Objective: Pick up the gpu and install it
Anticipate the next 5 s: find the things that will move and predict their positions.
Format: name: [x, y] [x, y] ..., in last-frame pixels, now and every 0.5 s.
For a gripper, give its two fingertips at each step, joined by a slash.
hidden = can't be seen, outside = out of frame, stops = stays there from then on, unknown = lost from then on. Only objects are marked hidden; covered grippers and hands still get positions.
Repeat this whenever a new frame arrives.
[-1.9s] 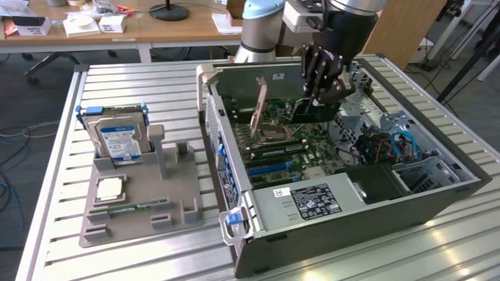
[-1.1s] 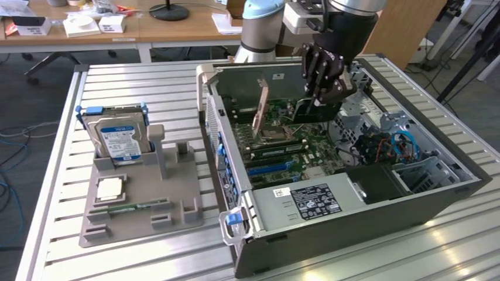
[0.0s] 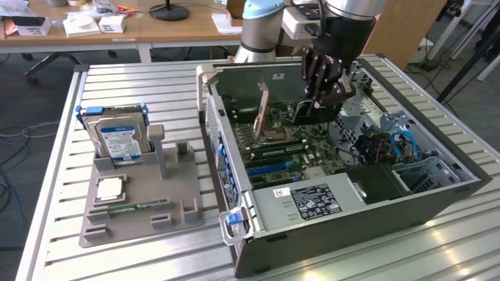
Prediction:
graphics card with metal bracket: [298, 115] [297, 118] [296, 120] [295, 121] [293, 122] [292, 122] [291, 122] [290, 124] [289, 126] stops
gripper: [308, 108]/[312, 114] [307, 111]/[310, 117] [306, 114]/[309, 121] [305, 115]/[309, 121] [303, 115]/[307, 122] [301, 116]/[304, 122] [301, 116]/[304, 122] [300, 118]/[303, 125] [299, 120]/[303, 126] stops

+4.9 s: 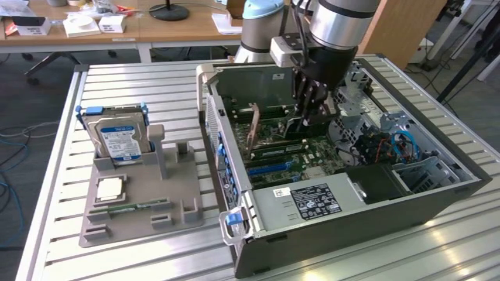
graphics card with metal bracket: [288, 129] [288, 130] [288, 131] [287, 132] [286, 133] [285, 133] [284, 135] [284, 136] [283, 137] stops
gripper: [298, 124]/[302, 130] [298, 125]/[301, 132] [297, 127]/[301, 133] [297, 127]/[300, 133] [295, 127]/[299, 133] [294, 128]/[298, 134] [293, 129]/[297, 135] [293, 131]/[296, 137] stops

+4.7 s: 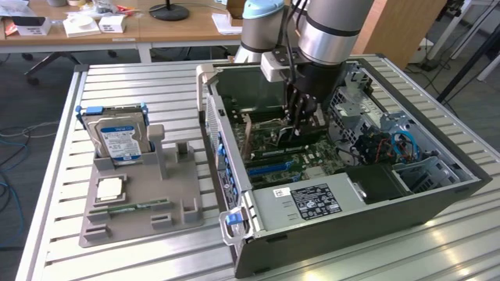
graphics card with metal bracket: [282, 138] [282, 140] [281, 141] [281, 143] [280, 144] [280, 145] [279, 146] [278, 147] stops
gripper: [291, 133]/[294, 139] [290, 135]/[293, 141] [289, 137]/[293, 143] [289, 138]/[292, 145] [289, 139]/[292, 145] [287, 139]/[290, 146] [287, 140]/[290, 146] [286, 142]/[289, 148] stops

